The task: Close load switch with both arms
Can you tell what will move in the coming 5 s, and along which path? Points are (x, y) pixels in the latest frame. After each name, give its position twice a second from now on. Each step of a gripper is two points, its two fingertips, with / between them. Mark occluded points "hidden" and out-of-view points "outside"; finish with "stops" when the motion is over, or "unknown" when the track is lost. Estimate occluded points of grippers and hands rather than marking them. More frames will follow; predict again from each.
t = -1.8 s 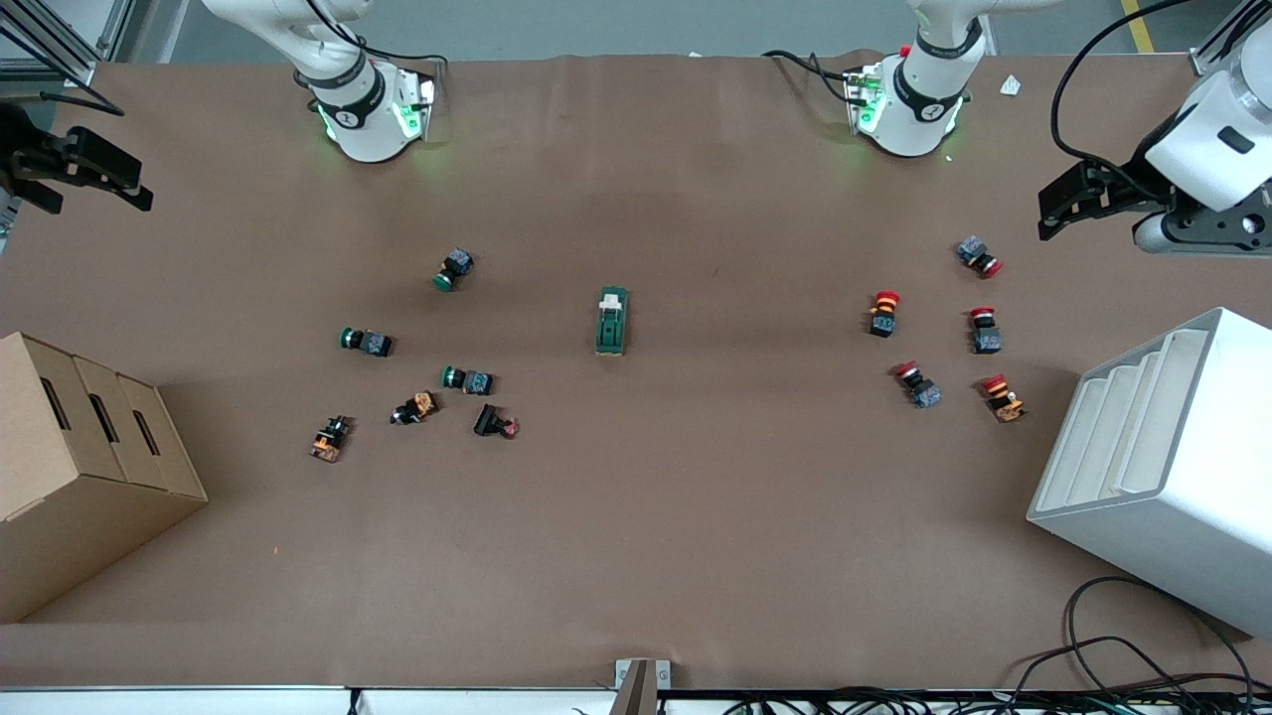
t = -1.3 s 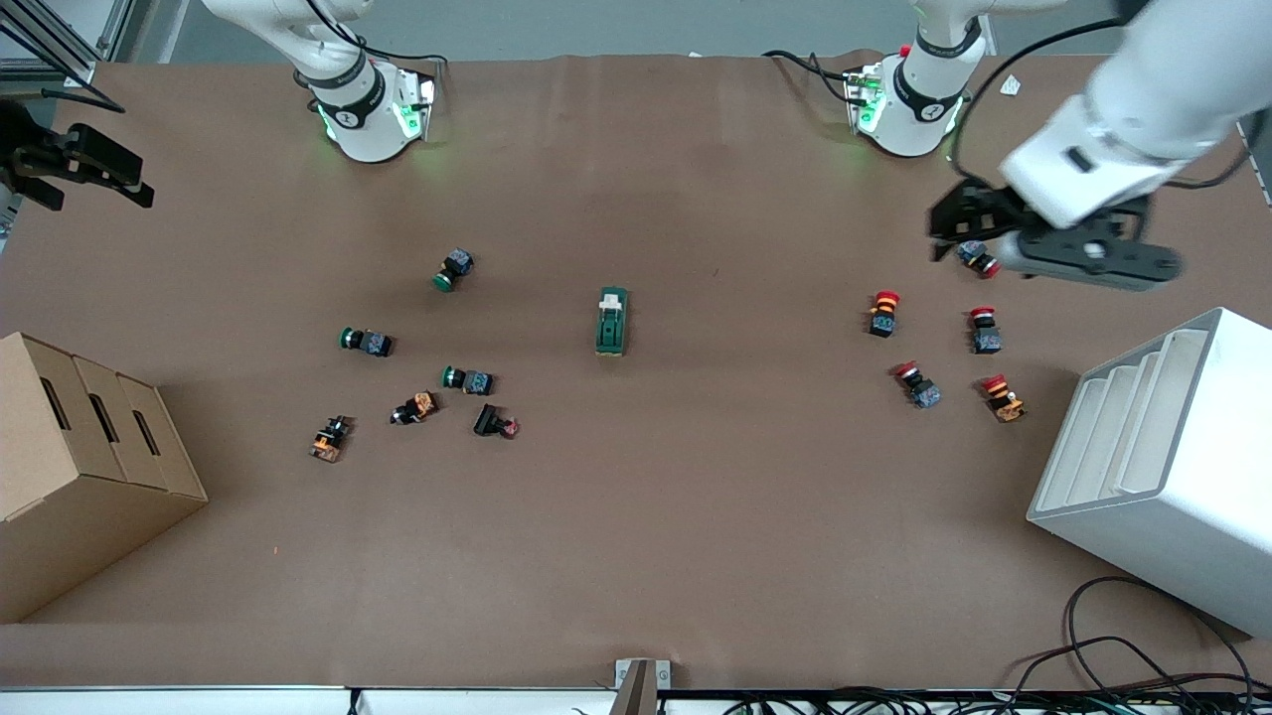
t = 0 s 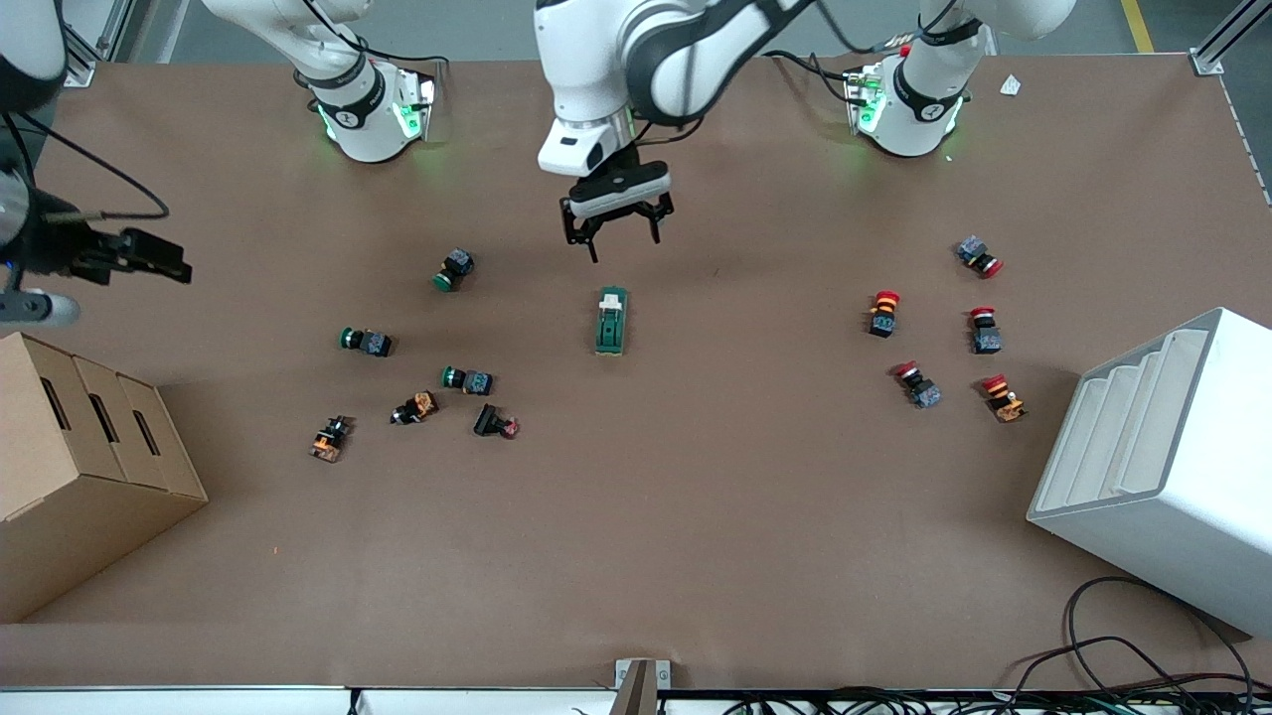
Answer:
robot's left gripper: (596, 260)/(653, 242) (579, 280)/(630, 267) (594, 296)/(643, 291) (585, 300)/(633, 301) (588, 305)/(635, 309) stops
robot's right gripper: (111, 277)/(186, 276) (219, 288)/(283, 299) (362, 304)/(417, 326) (491, 294)/(543, 315) (539, 306)/(583, 327) (575, 304)/(615, 324) (588, 303)/(627, 323) (603, 296)/(640, 317) (609, 300)/(644, 323) (612, 306)/(646, 333) (611, 319)/(644, 347)

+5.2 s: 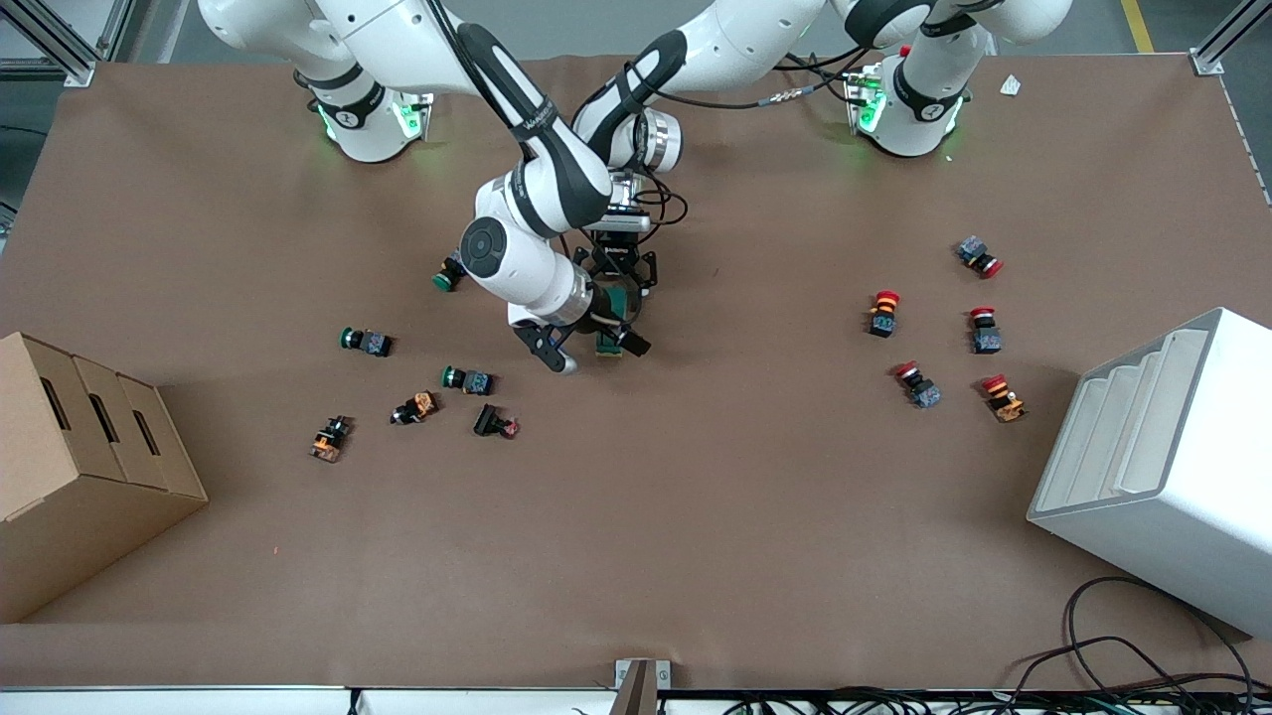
robot's left gripper: (590, 310)/(638, 312) (590, 310)/(638, 312) (590, 310)/(638, 313) (590, 310)/(638, 313) (588, 314)/(636, 314) (569, 303)/(619, 295) (573, 297)/(629, 285) (610, 304)/(678, 291) (719, 306)/(795, 293) (825, 309)/(905, 298) (960, 295)/(1047, 287)
robot's right gripper: (611, 320)/(645, 348) (610, 340)/(642, 369) (609, 349)/(643, 378) (553, 383)/(592, 409) (387, 381)/(438, 395) (211, 361)/(274, 366) (115, 342)/(188, 342) (91, 318)/(168, 317) (66, 322)/(146, 321) (70, 315)/(151, 313) (68, 291)/(150, 288)

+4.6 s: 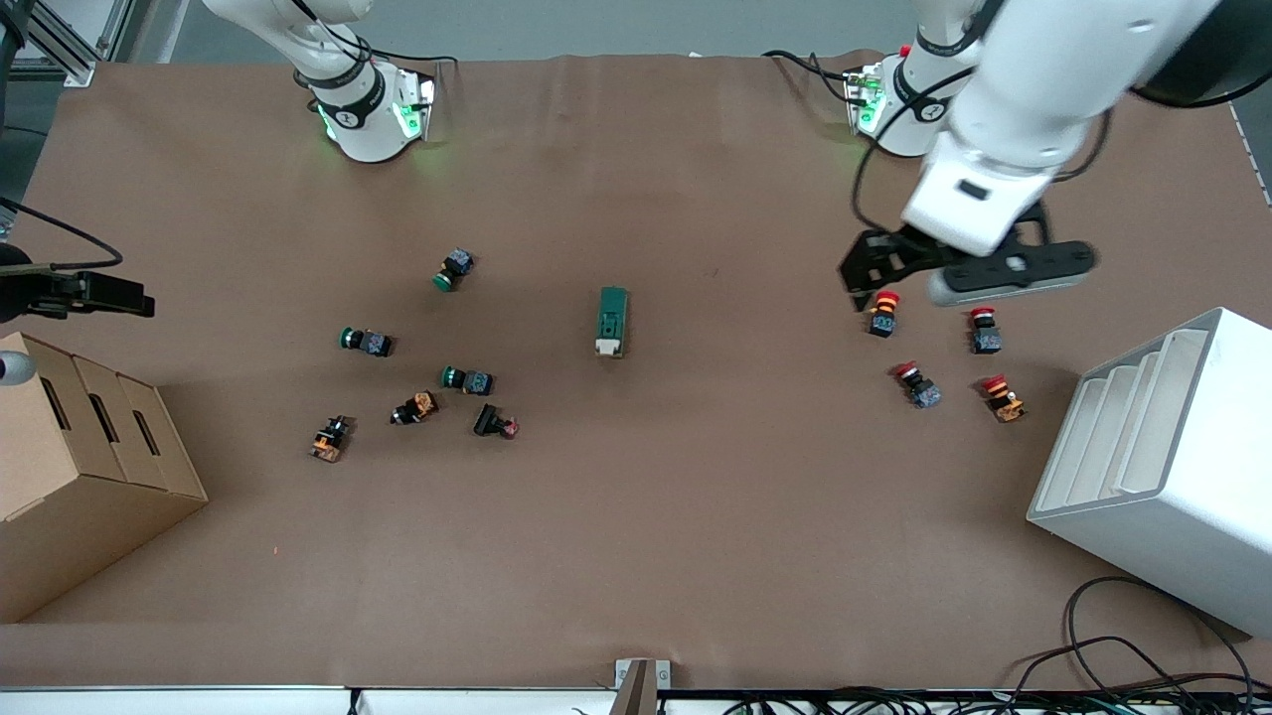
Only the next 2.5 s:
robot's left gripper: (866, 303)/(947, 290) (983, 292)/(1072, 287) (1043, 276)/(1133, 281) (1059, 253)/(1147, 257) (1045, 244)/(1133, 246) (1032, 241)/(1119, 240)
robot's right gripper: (68, 309)/(149, 307) (72, 278)/(154, 278) (59, 229)/(143, 231) (59, 197)/(143, 200) (43, 198)/(129, 200) (41, 204)/(128, 206)

